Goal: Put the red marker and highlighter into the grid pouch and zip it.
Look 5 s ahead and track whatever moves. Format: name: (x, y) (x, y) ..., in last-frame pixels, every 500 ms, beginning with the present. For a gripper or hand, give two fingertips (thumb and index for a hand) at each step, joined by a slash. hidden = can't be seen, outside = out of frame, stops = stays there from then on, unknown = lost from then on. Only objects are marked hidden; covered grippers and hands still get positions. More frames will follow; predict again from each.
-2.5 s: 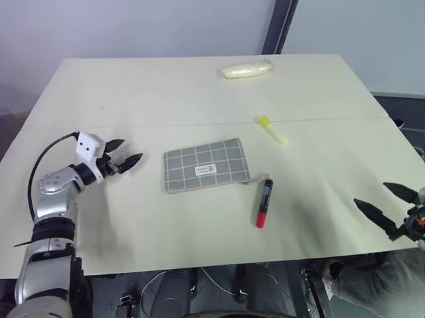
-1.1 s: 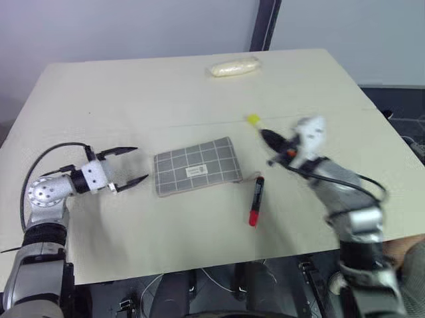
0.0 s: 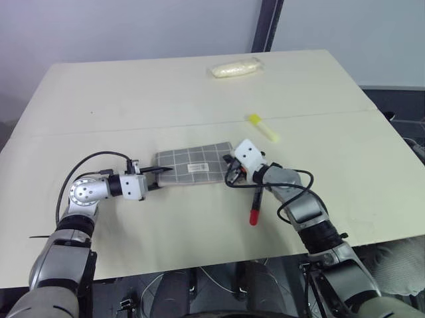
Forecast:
gray grid pouch: (196, 164) (194, 153) (196, 147) (196, 145) (202, 145) (206, 139) (204, 136) (204, 134) (204, 134) (205, 138) (206, 138)
yellow highlighter: (264, 128) (265, 128) (264, 128) (263, 128) (265, 128) (266, 128) (261, 128) (259, 126) (261, 126) (243, 134) (244, 156)
left gripper: (173, 169)/(169, 184) (170, 163)/(165, 172) (171, 159)/(166, 169) (172, 157)/(168, 167) (180, 152)/(176, 163) (182, 150)/(178, 160) (181, 145)/(177, 156) (181, 144)/(178, 155) (181, 145)/(178, 156) (184, 148)/(181, 158) (185, 148)/(183, 158)
right gripper: (222, 158)/(227, 155) (226, 151)/(244, 133) (226, 167)/(245, 151) (215, 159)/(219, 156) (178, 171)/(183, 165) (188, 174)/(197, 152) (238, 150)/(260, 132) (259, 137)/(278, 127) (263, 136)/(273, 130) (251, 153)/(262, 144) (251, 171)/(260, 162)
human hand: outside outside (390, 242)/(386, 248) (400, 256)/(395, 262) (405, 265)/(401, 272) (398, 256)/(395, 270) (393, 250)/(388, 261) outside outside outside outside

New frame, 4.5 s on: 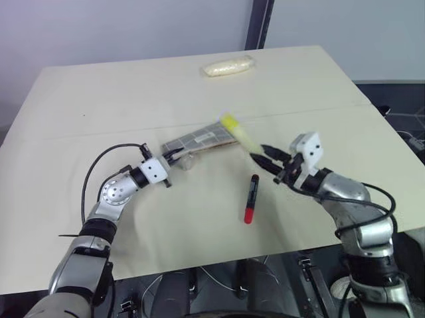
gray grid pouch: (205, 138) (207, 138) (207, 136) (215, 138) (210, 138) (215, 143) (221, 154) (220, 153) (215, 147) stops
yellow highlighter: (242, 134) (244, 158) (242, 157) (232, 161) (256, 159) (246, 161) (234, 163) (226, 155) hidden hidden hidden
red and black marker: (252, 199) (252, 199) (252, 198) (252, 198) (251, 197) (252, 197) (252, 197) (252, 197) (250, 196) (252, 186) (257, 169)
left gripper: (185, 148)/(181, 158) (185, 148)/(183, 158) (187, 152)/(184, 161) (193, 156)/(187, 164) (184, 147)/(182, 154) (190, 151)/(187, 158) (196, 163)/(190, 171) (193, 155)/(189, 163) (185, 151)/(183, 157) stops
right gripper: (250, 154)/(261, 145) (251, 172)/(260, 164) (250, 171)/(258, 162) (240, 173)/(246, 162) (266, 174)/(275, 163) (255, 174)/(262, 163) (241, 174)/(244, 158) (229, 179)/(240, 152) (237, 202)/(256, 184) (241, 192)/(257, 181) (248, 173)/(257, 164)

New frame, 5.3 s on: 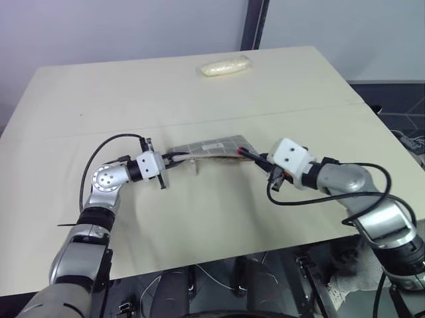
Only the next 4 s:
gray grid pouch: (216, 148) (219, 148) (224, 149) (231, 148) (234, 149) (248, 158) (248, 153) (240, 150) (242, 146)
red and black marker: (260, 159) (252, 163) (243, 156) (224, 155) hidden hidden hidden hidden hidden
left gripper: (189, 153)/(186, 160) (193, 151)/(189, 158) (198, 152)/(195, 158) (207, 152)/(203, 159) (203, 154)/(201, 160) (222, 160)/(217, 166) (222, 153)/(218, 160) (214, 151)/(211, 157) (188, 129)/(199, 150)
right gripper: (253, 161)/(257, 154) (248, 165)/(251, 158) (253, 161)/(252, 154) (218, 158)/(220, 153) (236, 161)/(254, 129) (214, 181)/(234, 164) (213, 164)/(221, 159) (260, 165)/(264, 162) (271, 169)/(286, 159)

